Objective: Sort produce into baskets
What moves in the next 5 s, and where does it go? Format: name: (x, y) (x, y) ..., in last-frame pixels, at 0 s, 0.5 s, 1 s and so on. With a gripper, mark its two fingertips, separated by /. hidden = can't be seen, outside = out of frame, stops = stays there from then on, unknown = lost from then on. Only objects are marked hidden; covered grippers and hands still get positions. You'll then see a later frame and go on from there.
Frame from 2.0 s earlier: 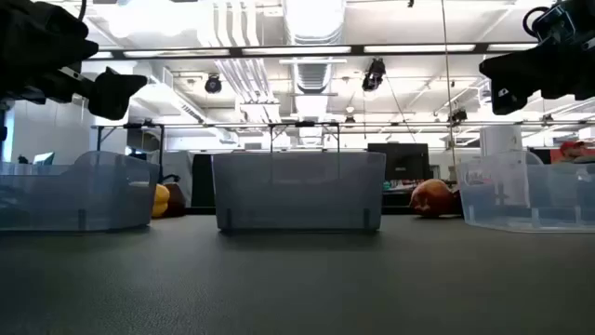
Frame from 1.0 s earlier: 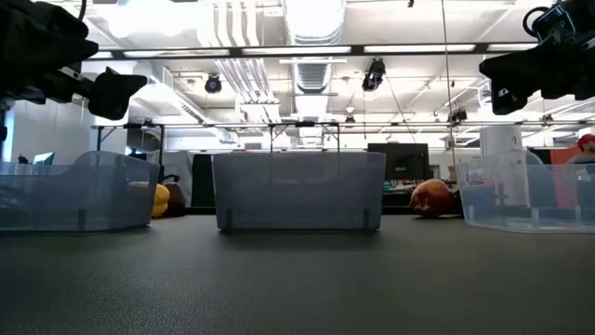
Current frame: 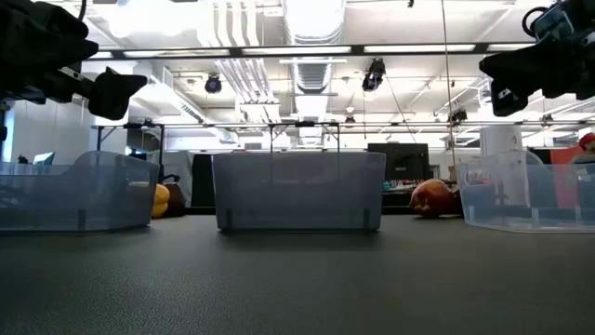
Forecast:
dark round onion: hidden hidden hidden hidden hidden hidden hidden hidden hidden (492, 13) (514, 87)
right gripper: (479, 64)/(492, 84) (453, 86)/(453, 90) (427, 84)/(428, 96) (405, 73)/(410, 94) outside outside outside outside outside (450, 17)/(530, 2) (481, 91)/(541, 75)

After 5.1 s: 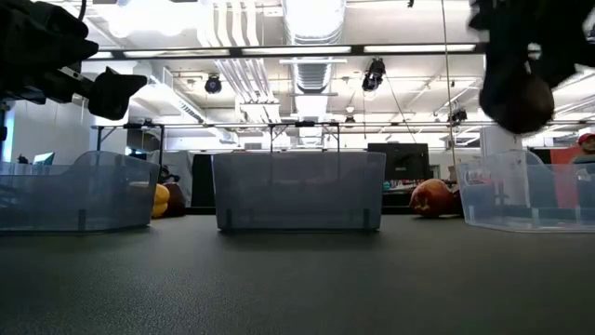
dark round onion: (519, 101) (510, 168) (503, 189) (503, 188) (502, 188) stops
dark red oblong produce: hidden hidden hidden hidden hidden hidden hidden hidden hidden (556, 121) (538, 140)
right gripper: (487, 106)/(543, 89) (472, 158)/(531, 156) (457, 153)/(510, 162) (469, 75)/(528, 115) outside outside outside outside outside (532, 128)/(586, 123) (510, 140)/(566, 141)

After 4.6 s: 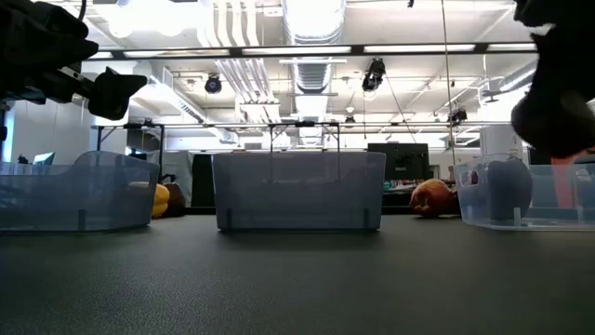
dark round onion: (502, 188) (496, 188) stops
dark red oblong produce: (556, 121) (533, 145) (511, 170) (505, 173) (505, 192) stops
veined red radicchio: (461, 199) (461, 199) (461, 199) (461, 199) (461, 199) (461, 199) (461, 199) (461, 199) (461, 199) (462, 192) (469, 172)
red-orange fruit: (431, 198) (431, 198) (431, 198) (431, 198) (431, 198) (431, 198) (431, 198) (431, 198) (429, 198) (422, 198) (416, 198)
clear plastic basket: (540, 194) (536, 194) (532, 194) (529, 194) stops
right gripper: (532, 128)/(586, 123) (505, 143)/(561, 145) (478, 157)/(535, 168) (470, 146)/(516, 156) (474, 144)/(515, 155) (468, 128)/(508, 132) (464, 135)/(500, 132) (459, 173)/(491, 172) (444, 194)/(482, 194) (446, 194)/(481, 191) (460, 175)/(489, 171)

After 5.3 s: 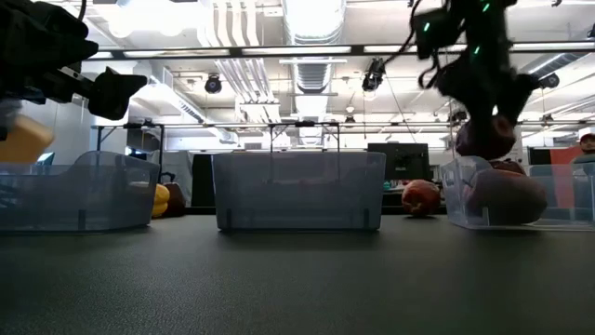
veined red radicchio: (485, 139) (561, 100) (584, 155) (571, 183) (566, 191) stops
red-orange fruit: (421, 198) (419, 198) (419, 198) (419, 198) (419, 198) (419, 198) (419, 198) (419, 198) (435, 181) (477, 138) (519, 94)
left gripper: (99, 47)/(148, 80) (99, 47)/(148, 80) (99, 47)/(148, 80) (99, 47)/(148, 80) (99, 47)/(148, 80) (102, 35)/(149, 71) (124, 7)/(155, 50) (147, 30)/(166, 75) (160, 54)/(172, 100) (164, 62)/(174, 107) (168, 71)/(176, 114)
right gripper: (480, 145)/(508, 134) (561, 95)/(593, 82) (586, 154)/(593, 136) (509, 126)/(537, 133) (421, 92)/(450, 114) (361, 67)/(389, 94) (396, 100)/(432, 110) (400, 159)/(440, 160) (419, 175)/(459, 174) (456, 140)/(500, 133) (493, 104)/(541, 93)

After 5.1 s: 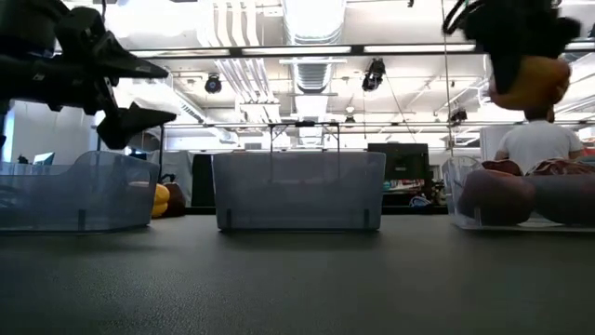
veined red radicchio: (565, 191) (575, 191) (583, 191) (585, 190) (585, 189) (586, 187) (586, 185) stops
red-orange fruit: (530, 83) (559, 126) (556, 150) (553, 153) (550, 161) (541, 172) (538, 175) (550, 187) stops
left gripper: (169, 73)/(177, 116) (168, 50)/(178, 101) (165, 29)/(179, 83) (165, 16)/(183, 70) (171, 18)/(187, 71) (184, 40)/(190, 88) (209, 78)/(194, 112) (216, 83)/(198, 110) (193, 147)/(164, 155) (198, 180)/(164, 181) (193, 197)/(160, 195)
right gripper: (503, 94)/(552, 82) (529, 141)/(571, 127) (513, 151)/(540, 137) (504, 127)/(531, 119) (524, 133)/(550, 129) (532, 152)/(542, 150) (501, 134)/(515, 132) (498, 150)/(512, 148) (435, 96)/(452, 96) (419, 84)/(443, 82) (417, 96)/(440, 90)

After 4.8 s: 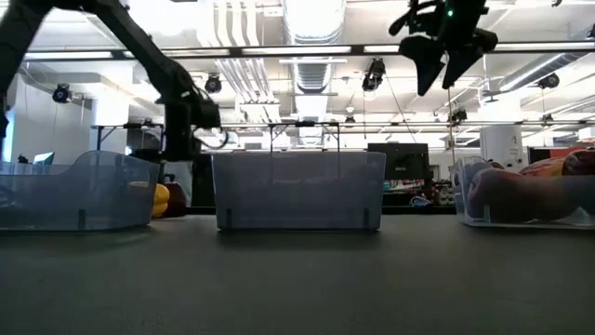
dark round onion: (487, 189) (487, 189) (487, 189) (487, 189) (487, 189) (487, 189) (487, 189) (487, 189) (487, 189) (487, 189) (501, 190)
dark red oblong produce: (507, 195) (507, 195) (507, 195) (507, 195) (507, 195) (507, 195) (507, 195) (507, 195) (507, 195) (507, 195) (519, 195)
dark brown produce: (170, 200) (181, 196) (233, 166) (293, 161) hidden hidden hidden hidden (348, 159) (425, 123) (525, 140)
left gripper: (190, 195)/(156, 194) (198, 200)/(166, 198) (245, 171)/(222, 175) (307, 160)/(282, 172) (332, 191)/(298, 199) (324, 155)/(295, 164) (283, 123)/(259, 130) (237, 115)/(217, 125) (219, 118)/(209, 141) (229, 112)/(226, 141) (265, 65)/(265, 101)
right gripper: (420, 96)/(444, 89) (412, 97)/(433, 91) (404, 95)/(422, 93) (415, 78)/(434, 84) (429, 80)/(451, 91) (391, 112)/(405, 122) (349, 153)/(361, 160) (332, 174)/(348, 178) (337, 168)/(353, 167) (413, 131)/(436, 126) (509, 154)/(540, 141)

